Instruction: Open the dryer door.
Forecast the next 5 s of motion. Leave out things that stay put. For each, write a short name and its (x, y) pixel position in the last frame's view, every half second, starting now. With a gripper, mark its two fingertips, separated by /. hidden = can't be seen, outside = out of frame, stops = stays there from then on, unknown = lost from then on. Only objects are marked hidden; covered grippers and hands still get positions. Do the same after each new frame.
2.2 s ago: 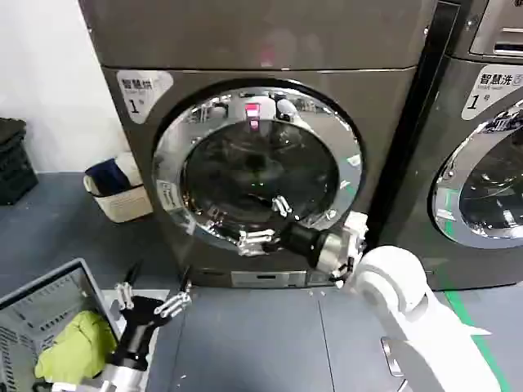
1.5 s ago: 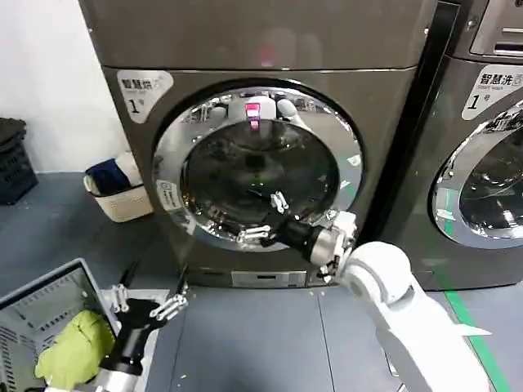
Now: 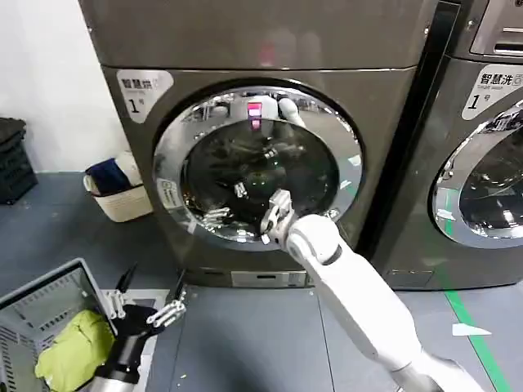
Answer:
round chrome and glass dryer door: (257, 168) (259, 168) (259, 167) (259, 167) (259, 167) (256, 171) (254, 178) (253, 188) (256, 201) (263, 214) (276, 227)
robot's left gripper: (153, 253)/(193, 260) (153, 253)/(193, 260) (153, 253)/(193, 260) (153, 252)/(193, 260) (155, 252)/(195, 260) (152, 251)/(192, 258) (132, 252)/(171, 258) (65, 251)/(108, 250) (74, 230)/(116, 235) (134, 212)/(171, 226) (188, 209)/(219, 229)
robot's right gripper: (181, 203)/(202, 183) (174, 207)/(195, 187) (162, 210)/(182, 190) (154, 213)/(174, 193) (149, 223)/(168, 200) (145, 235)/(162, 210) (141, 250)/(156, 222) (143, 274)/(155, 241) (162, 300)/(170, 262) (186, 320)/(190, 277) (252, 299)/(261, 261)

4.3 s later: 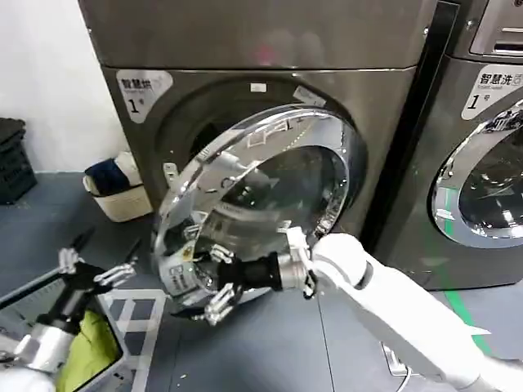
round chrome and glass dryer door: (257, 208) (270, 222) (283, 235) (319, 258) (370, 264) (407, 266) (431, 262) (451, 254) (459, 243) (467, 231) (467, 232)
robot's left gripper: (107, 217)/(146, 228) (169, 209)/(202, 227) (209, 210)/(238, 234) (249, 216)/(276, 245) (285, 222)/(311, 253) (327, 223)/(353, 256) (359, 222)/(385, 255) (385, 223)/(411, 257) (408, 221)/(434, 256) (419, 218)/(446, 253) (397, 221)/(424, 255)
robot's right gripper: (176, 314)/(180, 273) (219, 314)/(226, 273) (301, 274)/(317, 243) (411, 258)/(446, 243) outside outside outside stops

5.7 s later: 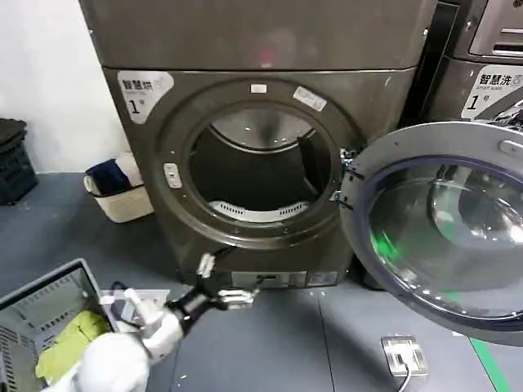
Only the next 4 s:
robot's left gripper: (264, 241)/(289, 268) (171, 263)/(200, 270) (73, 306)/(105, 293) (37, 331)/(69, 310) (57, 331)/(88, 312) (61, 333)/(92, 313) (64, 333)/(94, 313) (58, 337)/(89, 316) (52, 341)/(83, 319)

